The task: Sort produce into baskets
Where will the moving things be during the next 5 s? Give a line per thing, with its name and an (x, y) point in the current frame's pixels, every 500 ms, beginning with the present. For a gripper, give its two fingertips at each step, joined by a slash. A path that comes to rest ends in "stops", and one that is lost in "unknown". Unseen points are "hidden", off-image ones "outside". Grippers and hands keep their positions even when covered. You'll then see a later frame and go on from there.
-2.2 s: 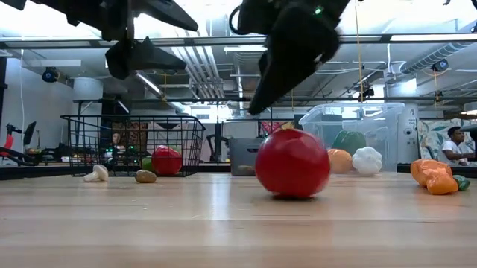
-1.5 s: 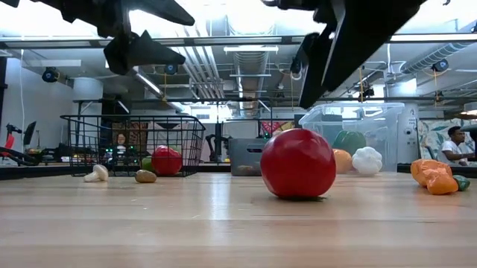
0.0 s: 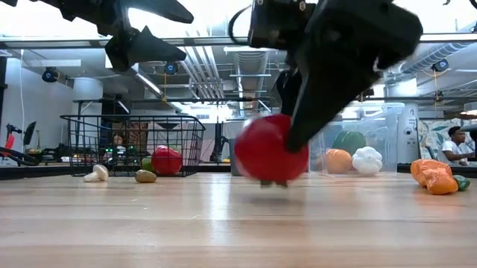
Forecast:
red toy tomato: (271, 149) (214, 60) (199, 21) (194, 6) (191, 0) (194, 8) (266, 110) (287, 157) (268, 162) (245, 165) (178, 161)
robot's left gripper: (184, 54)/(189, 20) outside outside outside outside outside outside (176, 11)/(174, 9) (190, 24)/(179, 10) (185, 45)/(171, 32) (171, 87)/(156, 81)
robot's right gripper: (292, 147)/(278, 150) (229, 40)/(222, 82) outside/(205, 52) outside/(200, 37) outside/(193, 21) outside/(193, 24) outside/(204, 56) (347, 31)/(313, 77) (313, 76)/(301, 99) (270, 128)/(259, 135) (248, 119)/(237, 126)

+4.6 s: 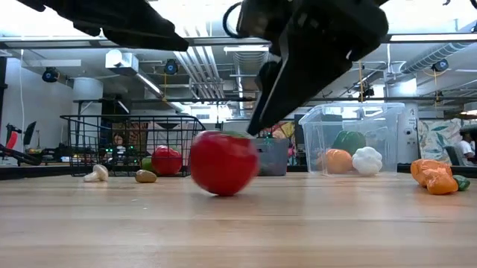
red toy tomato: (224, 163) (166, 160) (170, 161) (139, 162) (134, 160) (134, 160) (140, 160) (139, 161) (152, 141) (169, 115) (177, 100)
robot's left gripper: (185, 46)/(171, 33) (166, 98)/(152, 92) (149, 128)/(136, 126) (144, 135)/(130, 134) (147, 126)/(131, 124) (129, 117)/(112, 118) (111, 143)/(93, 148) (117, 152)/(104, 156) (122, 162)/(107, 166) (125, 146)/(111, 145) (127, 60)/(112, 35)
robot's right gripper: (265, 126)/(252, 134) (235, 114)/(228, 119) (178, 115)/(187, 117) (159, 145)/(172, 144) (151, 138)/(166, 135) (129, 117)/(154, 122) (122, 126)/(152, 131) (132, 139)/(159, 144) (128, 159)/(154, 166) (138, 160)/(157, 163) (171, 75)/(185, 85)

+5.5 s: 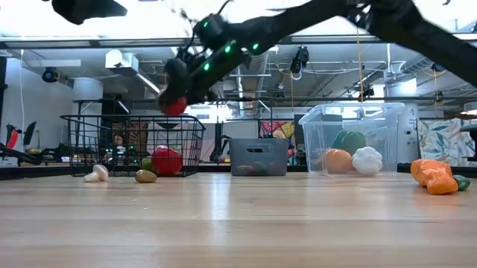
red toy tomato: (173, 103) (178, 117) (179, 139) (176, 159) stops
small white mushroom: (97, 174) (97, 174) (97, 174) (97, 174) (97, 174) (97, 174) (97, 174) (97, 174) (97, 174) (98, 174) (104, 167)
robot's left gripper: (126, 10)/outside (114, 22)/(105, 6) (113, 32)/(106, 17) (111, 36)/(104, 18) (104, 63)/(101, 40) (104, 113)/(117, 96) (85, 153)/(105, 155) (85, 161)/(103, 169) (94, 168)/(109, 176) (97, 172)/(105, 177) (100, 171)/(105, 173)
robot's right gripper: (161, 100)/(173, 104) (169, 124)/(181, 126) (169, 126)/(184, 127) (181, 98)/(194, 102) (223, 34)/(231, 44) outside outside/(269, 6) outside/(267, 7) outside/(267, 7) outside/(268, 14) outside/(268, 14)

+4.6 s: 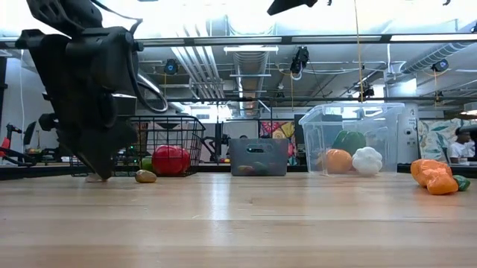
small white mushroom: (98, 174) (105, 165) (199, 80) (240, 84) (247, 111) (254, 130) (248, 168) stops
robot's left gripper: (97, 174)/(104, 178) (106, 163)/(110, 165) (200, 80)/(203, 79) (240, 87)/(244, 85) (247, 112)/(250, 111) (255, 125)/(259, 125) (251, 125)/(260, 125) (244, 93)/(253, 93) (197, 42)/(198, 32) (151, 12)/outside (116, 65)/(116, 52)
robot's right gripper: outside/(268, 14) outside/(268, 13) outside/(282, 13) outside outside outside outside outside/(315, 4) outside/(324, 21) (382, 66)/(359, 80) (422, 97)/(378, 101)

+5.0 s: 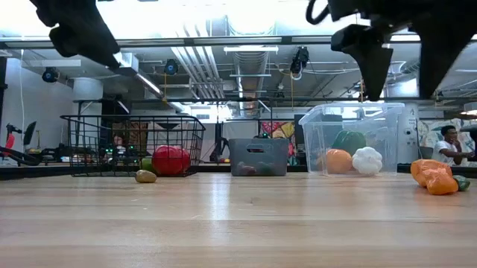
orange toy carrot: (434, 176) (433, 176) (422, 176) (399, 172) (262, 105) (263, 79) (292, 96) (321, 122) (350, 148) stops
robot's left gripper: (116, 65)/(116, 52) (115, 71)/(115, 59) (118, 70)/(118, 58) (120, 69)/(120, 58) (125, 65)/(127, 54) (128, 62)/(130, 50) (129, 62)/(132, 50) (130, 61)/(132, 50) (130, 61)/(132, 50) (114, 56)/(112, 35) outside
robot's right gripper: (422, 97)/(378, 101) (455, 162)/(402, 154) (443, 187)/(403, 178) (392, 180)/(378, 176) (238, 92)/(237, 93) (242, 71)/(245, 70) (324, 83)/(327, 82) (335, 100)/(339, 99) (333, 102)/(341, 100) (326, 81)/(334, 80) (309, 65)/(315, 68)

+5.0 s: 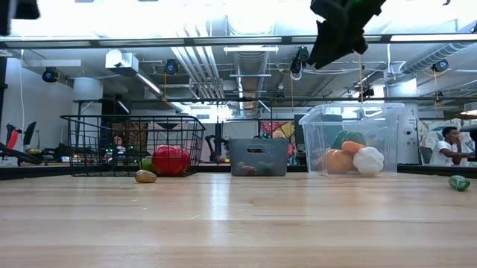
robot's right gripper: (309, 65)/(315, 68) (307, 65)/(311, 67) (309, 61)/(312, 64) (319, 42)/(319, 46) outside/(315, 5) (319, 4)/(319, 12) (319, 5)/(319, 12) (318, 5)/(318, 13) (319, 8)/(319, 16) (321, 17)/(321, 24) (316, 21)/(316, 28)

